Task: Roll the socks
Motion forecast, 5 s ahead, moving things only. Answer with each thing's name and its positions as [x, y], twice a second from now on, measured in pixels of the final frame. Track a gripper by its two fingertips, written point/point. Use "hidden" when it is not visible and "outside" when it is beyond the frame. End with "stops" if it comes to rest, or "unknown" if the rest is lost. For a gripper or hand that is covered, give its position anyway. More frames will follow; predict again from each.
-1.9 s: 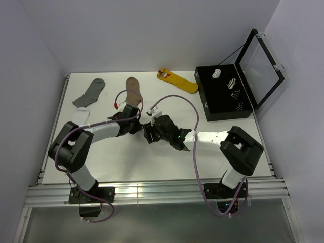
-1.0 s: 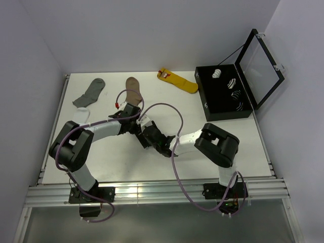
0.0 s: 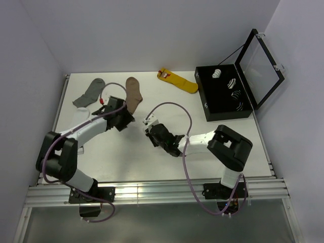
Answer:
rolled white sock: [146, 130] [170, 107] [202, 81] [215, 82] [219, 84] stops
robot's left gripper: [127, 126]/[134, 120] [94, 106]/[107, 94] [73, 114]/[88, 103] [65, 122]/[81, 109] stops
robot's right gripper: [151, 136]/[153, 135] [168, 114]/[171, 114] [203, 77]/[206, 78] [215, 79]/[217, 79] [219, 84]/[221, 85] [219, 85]/[221, 86] [219, 85]/[221, 86] [219, 86]/[220, 87] [216, 85]/[219, 87] [216, 84]/[221, 87] [218, 83]/[223, 86]

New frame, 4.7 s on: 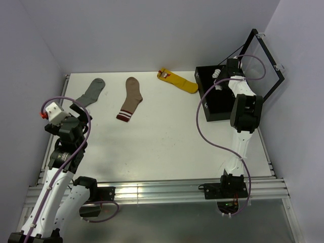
white sock with black stripes: [78, 131] [78, 131] [78, 131] [78, 131] [78, 131] hidden hidden [78, 131] [105, 138] [134, 146] [136, 144]
robot's left gripper: [64, 122]/[80, 110] [64, 122]/[80, 110] [64, 122]/[80, 110] [64, 123]/[80, 110] [70, 121]/[86, 110] [79, 122]/[95, 111] [75, 140]/[86, 127] [79, 140]/[90, 128] [123, 145]/[136, 135] [141, 147]/[157, 142] [129, 125]/[143, 119]
robot's right gripper: [217, 84]/[223, 86] [219, 85]/[221, 86] [218, 87]/[220, 88] [218, 78]/[226, 81] [226, 65]/[242, 72] [217, 98]/[231, 102] [201, 107]/[215, 107] [201, 109]/[216, 109] [200, 109]/[216, 109] [193, 112]/[207, 110] [191, 113]/[205, 111]

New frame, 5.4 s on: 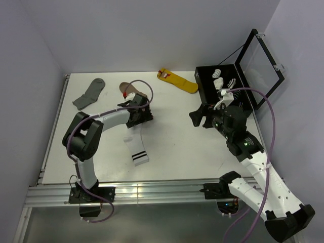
white sock with black stripes: [136, 143] [134, 140] [133, 139] [132, 142] [132, 144] [132, 144] [132, 144] [133, 142] [140, 136] [141, 134] [141, 134]
robot's left gripper: [134, 125]/[148, 119] [140, 115]/[152, 108] [122, 127]/[133, 116] [112, 119]/[125, 108] [109, 133]/[123, 125] [114, 133]/[129, 126] [108, 133]/[122, 124] [112, 132]/[127, 125] [128, 135]/[144, 132] [148, 132]/[164, 132] [157, 140]/[170, 143]
robot's right gripper: [190, 113]/[204, 112] [188, 114]/[201, 113] [183, 118]/[194, 115] [159, 142]/[165, 139] [148, 149]/[153, 146] [156, 146]/[159, 144] [150, 146]/[154, 143] [151, 148]/[154, 145] [162, 134]/[166, 132] [181, 127]/[187, 127] [189, 123]/[194, 124]

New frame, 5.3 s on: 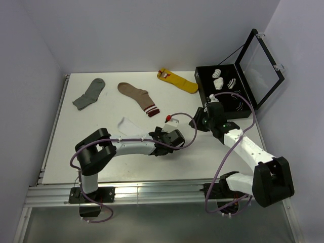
robot's left gripper: [157, 141]/[168, 145] [158, 143]/[165, 146] [160, 145]/[163, 146] [158, 148]/[158, 148] [154, 144]/[154, 144] stops
robot's right gripper: [190, 123]/[195, 125] [191, 124]/[195, 125] [190, 123]/[195, 125] [185, 125]/[189, 126] [171, 133]/[174, 134] [162, 141]/[163, 141] [157, 138]/[158, 138] [155, 138]/[156, 138] [153, 136]/[154, 136] [155, 130]/[157, 130] [161, 141]/[163, 141]

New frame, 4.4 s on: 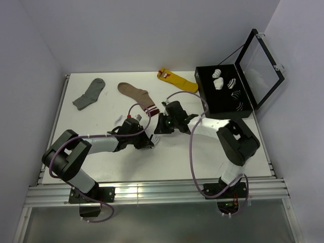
white sock with black stripes: [135, 134] [135, 134] [135, 134] [134, 134] [133, 135] [131, 137] [129, 136] stops
robot's right gripper: [154, 133]/[156, 133] [161, 140]/[163, 140] [157, 140]/[159, 140] [155, 137]/[156, 137] [153, 136]/[153, 136] [151, 136]/[151, 136] [152, 137]/[152, 137] [154, 138]/[158, 138] [150, 139]/[153, 140] [145, 138]/[149, 139] [148, 140]/[148, 140]

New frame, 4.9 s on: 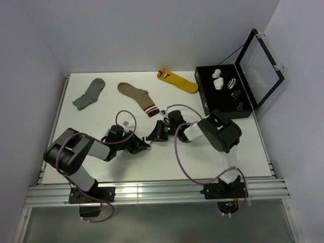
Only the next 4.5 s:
white sock with black stripes: [128, 137] [132, 136] [135, 136] [136, 137] [136, 137] [136, 137] [136, 137] [136, 137] [140, 134] [143, 133]
robot's left gripper: [149, 146]/[149, 146] [142, 143]/[146, 140] [147, 141]/[152, 139] [153, 142]/[157, 141] [157, 141]/[157, 141] [156, 141]/[156, 141] [155, 140]/[155, 140] [155, 140]/[155, 140] [152, 142]/[153, 141] [147, 142]/[148, 141]
robot's right gripper: [147, 140]/[148, 140] [152, 136]/[152, 136] [157, 135]/[157, 135] [157, 135]/[157, 135] [156, 135]/[157, 135] [162, 136]/[166, 137] [158, 136]/[160, 137] [155, 135]/[157, 136] [158, 133]/[158, 133] [163, 129]/[163, 129]

